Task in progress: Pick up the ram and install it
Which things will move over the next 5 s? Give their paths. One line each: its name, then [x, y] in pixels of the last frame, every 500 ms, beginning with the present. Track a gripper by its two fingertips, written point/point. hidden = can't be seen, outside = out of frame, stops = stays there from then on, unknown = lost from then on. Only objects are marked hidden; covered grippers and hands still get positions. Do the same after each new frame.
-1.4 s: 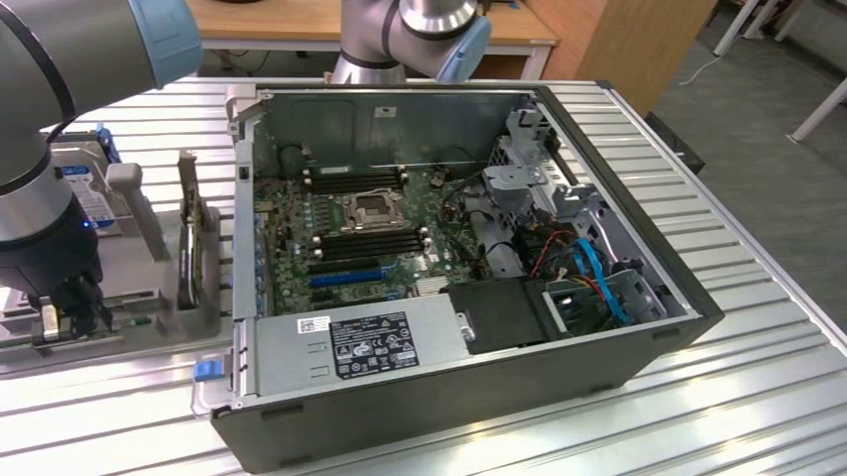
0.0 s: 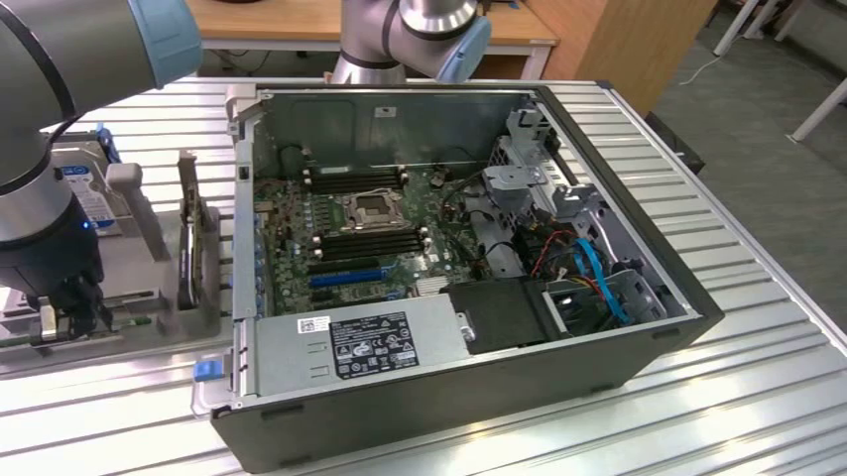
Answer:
green RAM stick: [71, 333] [71, 332] [69, 331] [68, 329] [64, 325] [61, 322] [58, 318] [54, 314] [50, 311] [46, 307] [43, 303]
black robot gripper: [78, 332]/[81, 325] [77, 331]/[80, 324] [75, 329]/[78, 322] [73, 327]/[75, 320] [69, 323]/[72, 316] [66, 319]/[69, 312] [63, 315]/[65, 309] [59, 311]/[62, 304] [55, 306]/[58, 300] [52, 302]/[54, 295] [48, 297]/[51, 291]

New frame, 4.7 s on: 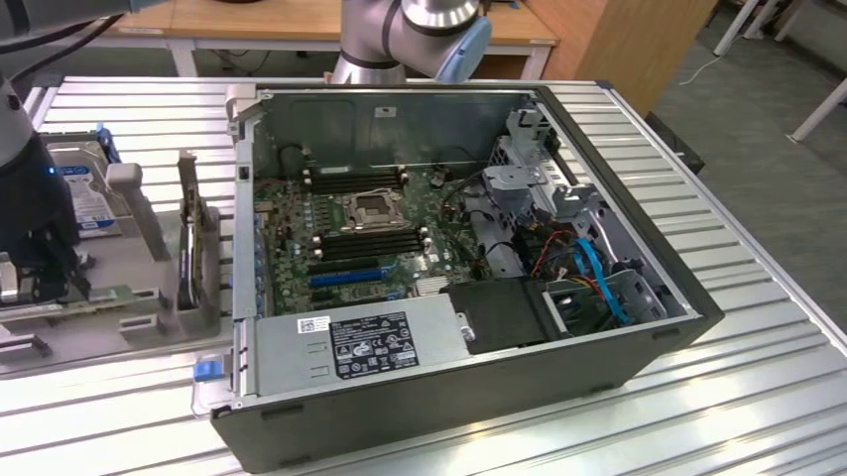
green RAM stick: [45, 305] [41, 301] [38, 296] [34, 291] [31, 286] [27, 281] [24, 276] [21, 271] [17, 267] [14, 262] [10, 257]
black robot gripper: [50, 300]/[53, 294] [47, 295]/[49, 289] [43, 291]/[46, 284] [40, 286]/[42, 279] [36, 281]/[39, 274] [33, 276]/[35, 269] [29, 271]/[32, 264] [26, 265]/[28, 259] [22, 260]/[25, 253] [19, 256]/[22, 249] [15, 251]/[18, 244]

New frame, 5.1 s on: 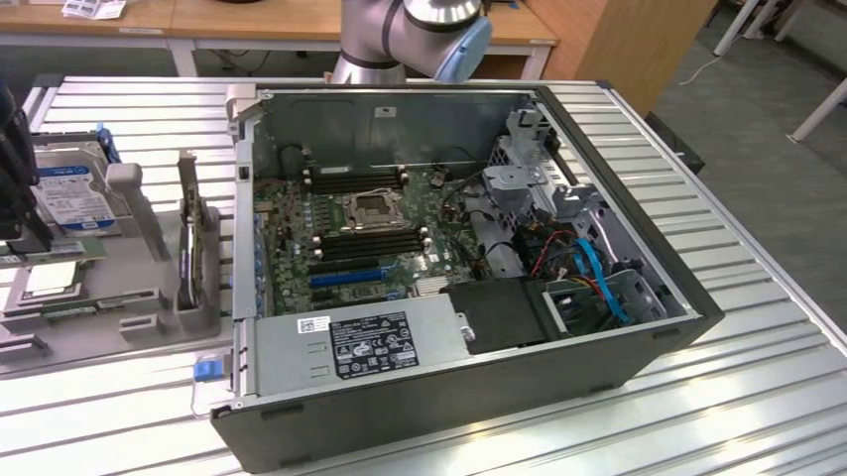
green RAM stick: [9, 257] [6, 252] [3, 247] [0, 242] [0, 236] [0, 231] [0, 225] [0, 220] [0, 215] [0, 208] [0, 201]
black robot gripper: [15, 250]/[17, 243] [11, 245]/[14, 238] [8, 240]/[11, 233] [5, 235]/[8, 229] [2, 231]/[5, 224] [1, 225]/[3, 219] [0, 219]/[1, 213] [0, 216]/[0, 209] [0, 211]/[0, 205] [0, 204]/[0, 198] [0, 197]/[0, 191]

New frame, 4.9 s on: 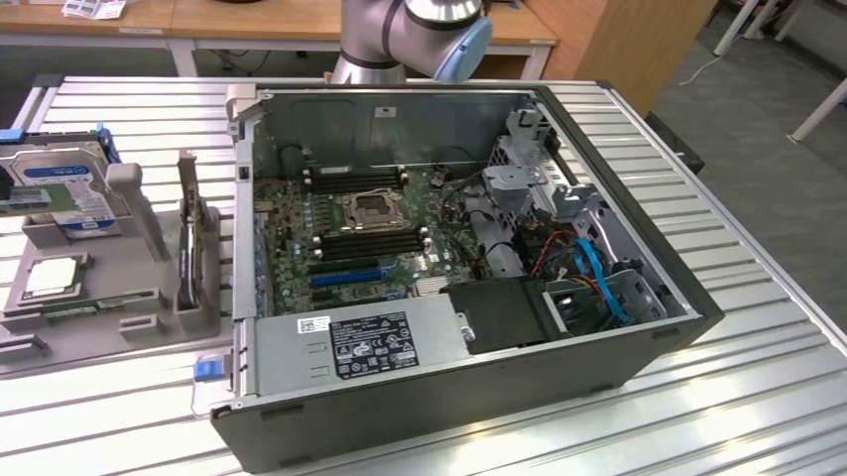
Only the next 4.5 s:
black robot gripper: [0, 198]/[0, 192] [0, 194]/[0, 187] [0, 189]/[0, 182] [0, 185]/[0, 178] [0, 185]/[0, 178] [0, 185]/[0, 178] [0, 185]/[0, 178] [2, 185]/[3, 178] [7, 185]/[10, 178] [16, 184]/[19, 178]

